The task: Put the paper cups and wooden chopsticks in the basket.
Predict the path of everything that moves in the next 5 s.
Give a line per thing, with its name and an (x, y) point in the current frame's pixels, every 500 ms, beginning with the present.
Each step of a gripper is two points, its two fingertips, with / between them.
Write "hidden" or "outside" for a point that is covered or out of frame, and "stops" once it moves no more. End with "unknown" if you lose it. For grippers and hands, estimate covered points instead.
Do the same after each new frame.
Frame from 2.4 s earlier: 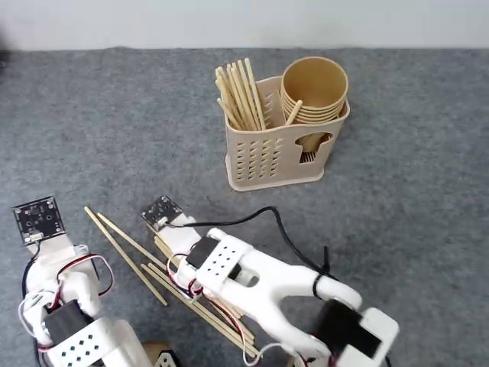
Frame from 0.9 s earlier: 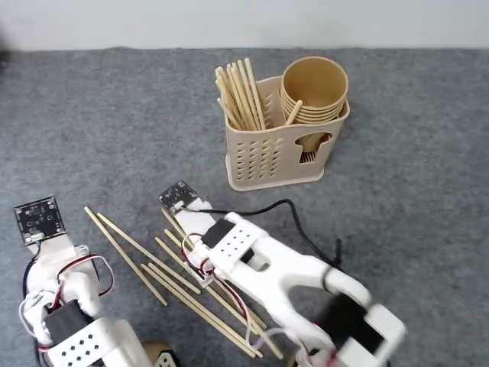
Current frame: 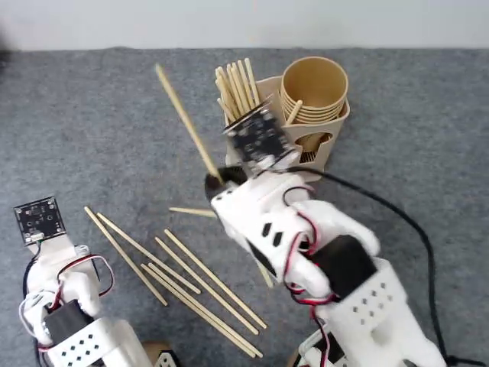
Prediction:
wooden chopstick: (215, 176) (222, 103) (255, 55) (254, 76) (251, 109) stops
wooden chopstick: (234, 216) (245, 213) (245, 213) (245, 213) (245, 213) (245, 213) hidden hidden hidden (210, 159) (232, 116)
right gripper: (213, 178)/(221, 174) (212, 84)/(221, 80) (244, 0)/(254, 0) (245, 18)/(259, 13) (243, 58)/(273, 49) (219, 163)/(243, 154) (215, 180)/(234, 170) (211, 198)/(225, 185) (201, 183)/(211, 173) (186, 148)/(194, 142) (211, 79)/(219, 75)

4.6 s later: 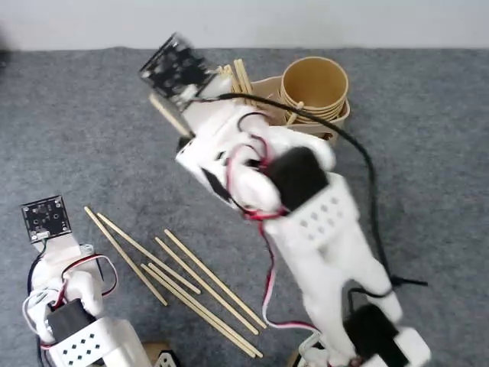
wooden chopstick: (210, 159) (237, 105) (260, 65) (270, 83) (278, 84) stops
left gripper: (83, 261)/(91, 257) (83, 261)/(91, 257) (83, 261)/(91, 257) (82, 258)/(90, 254) (76, 242)/(83, 239) (72, 237)/(78, 234) (71, 239)/(78, 236) (77, 237)/(92, 231) (87, 235)/(112, 225) (96, 239)/(123, 225) (100, 240)/(125, 227)
right gripper: (183, 141)/(190, 135) (218, 63)/(226, 60) (247, 7)/(262, 4) (253, 40)/(289, 31) (271, 87)/(296, 79) (299, 163)/(312, 159) (312, 230)/(320, 229) (318, 248)/(325, 248) stops

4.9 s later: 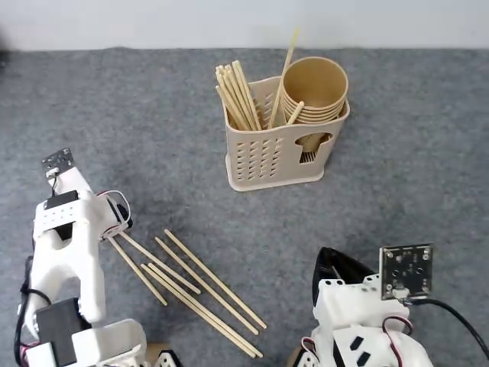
wooden chopstick: (125, 255) (124, 258) (123, 260) (122, 261) (120, 260) (111, 236) (136, 180) (184, 114) (224, 60) (229, 62) (231, 65)
wooden chopstick: (148, 253) (142, 259) (141, 262) (141, 265) (132, 267) (121, 245) (144, 190) (189, 123) (228, 69) (249, 75) (270, 83)
wooden chopstick: (198, 310) (196, 312) (195, 314) (194, 316) (174, 328) (163, 337) stops
wooden chopstick: (206, 310) (204, 311) (201, 314) (197, 317) (195, 332) (193, 341) stops
left gripper: (99, 239)/(127, 225) (102, 244)/(116, 236) (107, 250)/(120, 243) (112, 257)/(125, 250) (110, 252)/(120, 247) (101, 222)/(109, 217) (123, 157)/(132, 153) (169, 80)/(178, 76) (207, 15)/(218, 11) (216, 36)/(235, 34) (210, 69)/(235, 62)

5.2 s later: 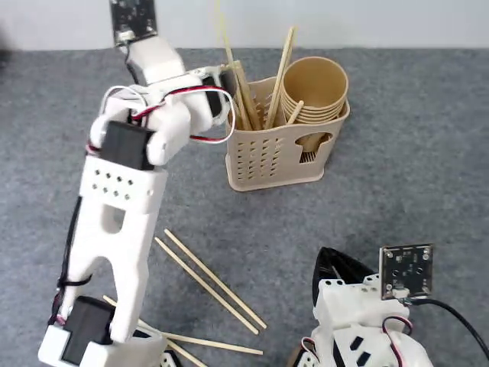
wooden chopstick: (193, 340) (193, 340) (193, 340) (193, 340) (193, 340) (193, 340) (190, 342) (176, 351) stops
wooden chopstick: (206, 285) (206, 285) (206, 285) (206, 285) (206, 285) (206, 285) (205, 286) (196, 288) (191, 289) stops
wooden chopstick: (215, 278) (215, 278) (215, 278) (215, 278) (215, 278) (215, 278) (213, 279) (200, 283) (184, 250) (173, 162) (171, 64)
left gripper: (205, 79)/(229, 69) (174, 154)/(200, 143) (156, 211)/(183, 200) (158, 242)/(185, 231) (159, 252)/(188, 240) (159, 257)/(191, 244) (162, 260)/(193, 247) (173, 251)/(187, 246) (167, 219)/(173, 216) (138, 114)/(144, 110) (137, 24)/(144, 20)

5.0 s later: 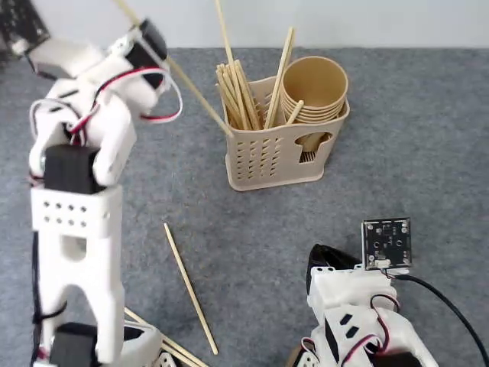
wooden chopstick: (171, 64) (214, 112) (201, 119) (193, 123) (193, 123) (186, 116) (171, 98) (156, 81) (146, 84) (146, 117) (145, 150)
left gripper: (137, 24)/(144, 20) (151, 2)/(159, 0) (156, 76)/(171, 69) (161, 128)/(183, 116) (173, 135)/(197, 123) (177, 131)/(198, 120) (167, 113)/(182, 105) (156, 95)/(165, 91) (149, 98)/(156, 94) (148, 130)/(157, 126) (147, 162)/(159, 157)

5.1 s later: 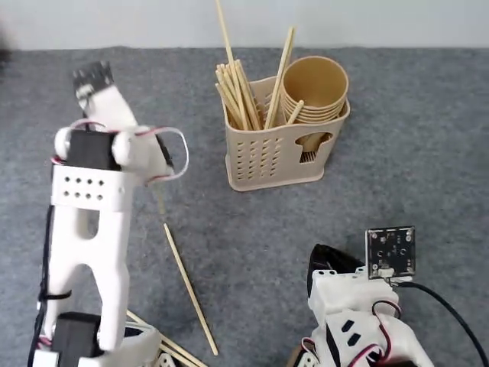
wooden chopstick: (145, 157) (162, 192) (179, 228) (196, 264) (193, 264) (189, 265) (169, 208) (148, 152) (155, 61) (193, 59) (199, 58)
left gripper: (147, 168)/(159, 164) (151, 193)/(168, 187) (155, 218)/(178, 211) (159, 243)/(187, 234) (167, 242)/(185, 235) (174, 240)/(183, 237) (152, 184)/(160, 180) (129, 128)/(136, 123) (135, 44)/(142, 37) (168, 31)/(175, 25) (173, 28)/(180, 24)

